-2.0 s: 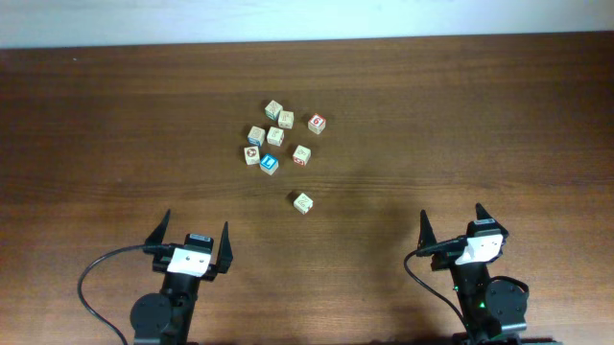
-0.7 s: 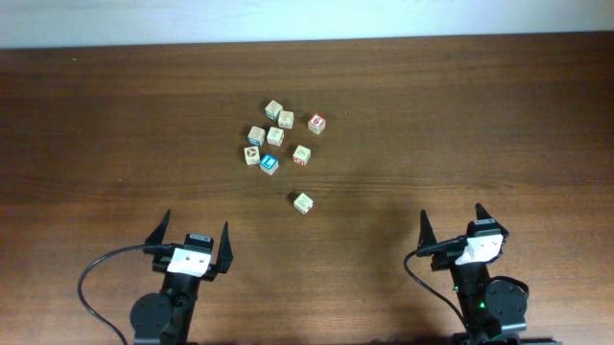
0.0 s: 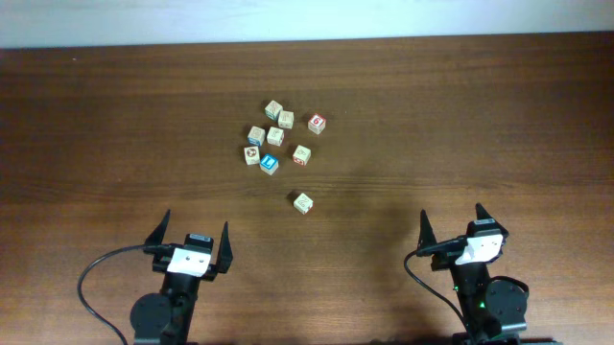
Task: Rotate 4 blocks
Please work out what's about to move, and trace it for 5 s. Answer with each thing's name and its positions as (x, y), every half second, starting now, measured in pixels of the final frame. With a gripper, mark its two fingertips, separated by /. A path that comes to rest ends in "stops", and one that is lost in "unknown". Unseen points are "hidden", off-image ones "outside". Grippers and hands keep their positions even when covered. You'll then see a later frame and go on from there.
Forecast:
wooden block with red marking: (303, 203) (303, 203) (303, 203) (303, 203) (303, 203) hidden hidden (335, 193) hidden hidden hidden
robot's left gripper: (171, 212)/(223, 223) (182, 209)/(233, 225) (184, 180)/(237, 200) (201, 97)/(247, 114) (199, 95)/(244, 108) (145, 122)/(193, 110) stops
robot's right gripper: (424, 210)/(474, 203) (424, 209)/(474, 202) (417, 215)/(466, 202) (421, 176)/(472, 163) (334, 155)/(362, 148) (290, 201)/(312, 185) (322, 191)/(335, 188) (325, 179)/(352, 180) (327, 192)/(339, 193) (361, 190)/(371, 191) (336, 150)/(360, 151)

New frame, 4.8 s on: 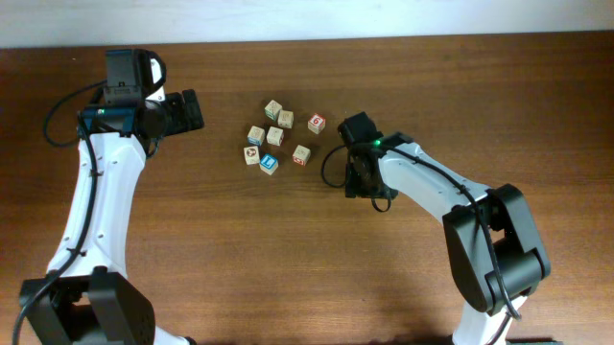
wooden block with red side: (301, 155) (301, 155) hidden hidden (341, 185) (349, 192) stops
blue-faced letter block: (269, 164) (269, 164) (269, 164) (269, 164) (269, 164) (269, 164) (269, 164) hidden hidden (324, 192) (331, 192)
robot's right gripper: (355, 189)/(378, 189) (293, 133)/(318, 135) (291, 149)/(313, 152) (306, 158)/(319, 157) (340, 180)/(353, 181) (342, 185)/(358, 187) (315, 143)/(335, 144) (256, 157)/(279, 155) (280, 169)/(293, 168) (318, 200)/(332, 199) (318, 183)/(340, 181)

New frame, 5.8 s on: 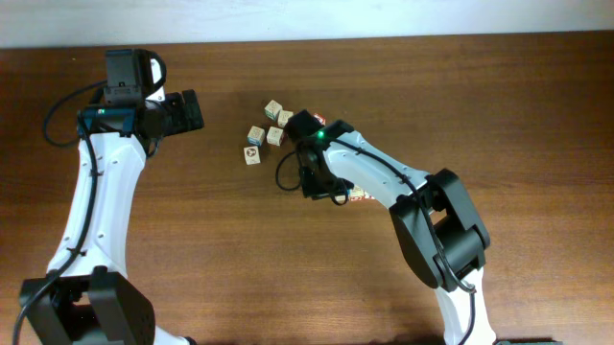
wooden block with blue side: (256, 136) (256, 136) (256, 136) hidden hidden hidden hidden (330, 191) (336, 190) (338, 188) (322, 186)
robot's right gripper: (320, 193)/(330, 191) (291, 115)/(312, 114) (267, 119)/(289, 116) (243, 133)/(264, 129) (251, 136)/(265, 133) (291, 146)/(299, 145) (322, 191)/(335, 191) (302, 177)/(315, 175) (317, 191)/(329, 188) (398, 180)/(410, 182) (368, 196)/(379, 197)

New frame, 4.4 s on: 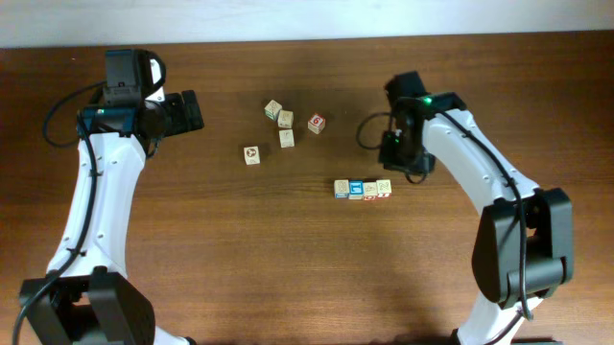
wooden block with red marking: (384, 188) (364, 190) (361, 190) (359, 190) (358, 190) (358, 191) (358, 191) (358, 192) (354, 191) (347, 191) (347, 191)
wooden block with red side: (369, 191) (350, 191) (348, 191) (345, 191) (343, 191) (343, 191) (343, 191) (343, 191) (340, 190) (334, 190) (334, 190)
blue-faced letter block: (356, 190) (337, 188) (334, 188) (332, 188) (330, 188) (330, 188) (330, 188) (330, 188) (326, 187) (320, 186) (320, 186)
wooden block with blue side: (342, 189) (322, 186) (320, 185) (318, 184) (316, 184) (316, 185) (316, 186) (316, 186) (312, 186) (307, 185) (307, 185)
robot's left gripper: (146, 123)/(194, 111) (146, 123)/(194, 112) (146, 123)/(194, 111) (146, 123)/(194, 111) (146, 123)/(194, 112) (146, 123)/(194, 112) (177, 108)/(220, 97) (211, 107)/(231, 103) (256, 147)/(266, 146) (285, 169)/(285, 169) (302, 184)/(302, 184)
robot's right gripper: (387, 164)/(399, 166) (374, 194)/(385, 195) (322, 162)/(332, 162) (324, 173)/(334, 173) (317, 165)/(317, 165) (316, 171)/(317, 171) (356, 165)/(358, 165) (355, 176)/(356, 176) (372, 194)/(373, 194) (361, 190)/(361, 190) (361, 190)/(361, 190)

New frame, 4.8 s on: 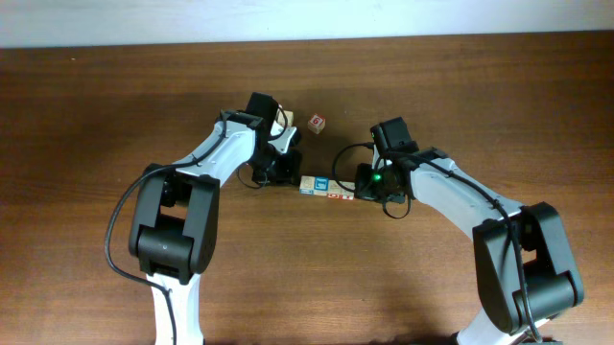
wooden block with red marking: (347, 191) (347, 191) (327, 177) (306, 164) stops
wooden block with red side: (334, 190) (334, 190) (316, 178) (305, 171) stops
blue-faced letter block: (320, 186) (320, 186) (303, 178) stops
wooden block with blue side: (307, 185) (307, 185) (292, 178) (305, 180) stops
robot's left gripper: (300, 184)/(300, 184) (301, 184)/(301, 184) (291, 181)/(291, 181) (300, 185)/(300, 185) (273, 151)/(273, 151) (251, 112)/(251, 112) (213, 77)/(213, 77) (125, 66)/(187, 61) stops
robot's right gripper: (361, 190)/(361, 190) (357, 190)/(357, 190) (336, 176)/(336, 176) (306, 164)/(306, 164) (305, 161)/(305, 161) (308, 161)/(308, 161) (331, 132)/(337, 130) (522, 232)/(591, 223) (464, 196)/(525, 194) (434, 206)/(485, 205) (435, 206)/(485, 205)

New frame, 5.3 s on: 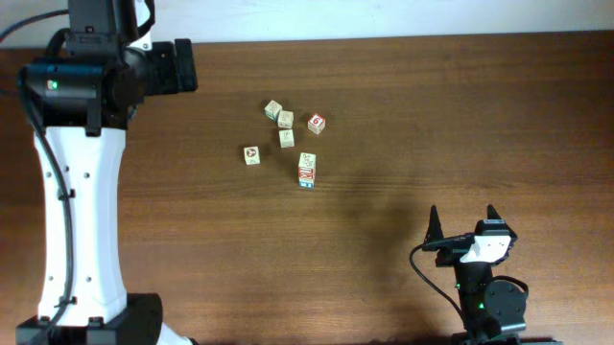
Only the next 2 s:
robot's left gripper: (124, 67)/(186, 62) (145, 182)/(202, 189) (167, 211)/(218, 223) (167, 211)/(218, 223) unknown

